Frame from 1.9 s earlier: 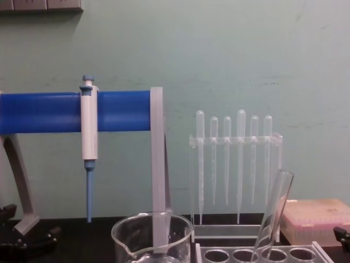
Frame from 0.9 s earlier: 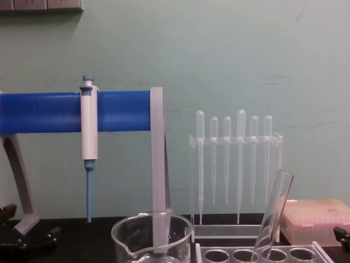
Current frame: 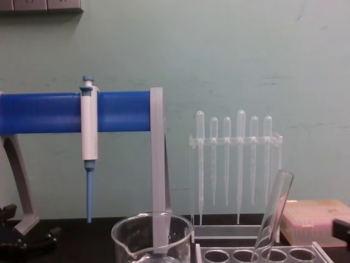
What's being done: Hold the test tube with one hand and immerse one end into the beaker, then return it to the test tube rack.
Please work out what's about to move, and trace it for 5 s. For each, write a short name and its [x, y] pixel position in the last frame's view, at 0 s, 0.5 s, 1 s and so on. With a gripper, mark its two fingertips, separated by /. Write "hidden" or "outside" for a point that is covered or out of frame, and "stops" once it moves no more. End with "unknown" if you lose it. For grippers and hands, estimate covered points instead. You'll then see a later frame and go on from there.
glass test tube: [267, 237] [267, 237] [268, 237] [268, 234] [266, 222] [260, 191] [226, 150] [172, 136] [157, 162] [153, 197] [155, 212]
robot's right gripper: [340, 232]/outside [270, 205]/[308, 195] [246, 205]/[282, 197] [255, 201]/[273, 198] [260, 187]/[270, 186] [247, 144]/[256, 140] [220, 103]/[229, 101] [160, 91]/[169, 89] [143, 119]/[153, 116] [137, 156]/[147, 152] [138, 177]/[148, 172]

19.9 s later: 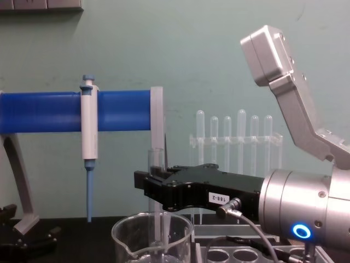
glass test tube: [156, 216] [156, 216] [156, 216] [156, 210] [155, 181] [167, 130] [229, 125] [252, 162] [254, 190] [249, 210] [247, 231]
robot's right gripper: [141, 179]/[151, 175] [141, 179]/[151, 175] [141, 179]/[151, 175] [141, 179]/[151, 175] [136, 163]/[146, 159] [149, 75]/[159, 72] [218, 75]/[228, 72] [239, 123]/[249, 119] [237, 145]/[247, 141] [231, 169]/[241, 165] [231, 202]/[241, 196]

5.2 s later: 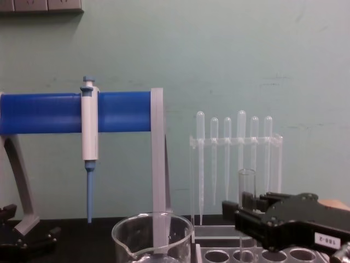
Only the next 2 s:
glass test tube: [247, 239] [255, 247] stops
robot's right gripper: [228, 210]/[241, 202] [242, 202]/[277, 184] [335, 186]/outside outside [338, 244]/outside

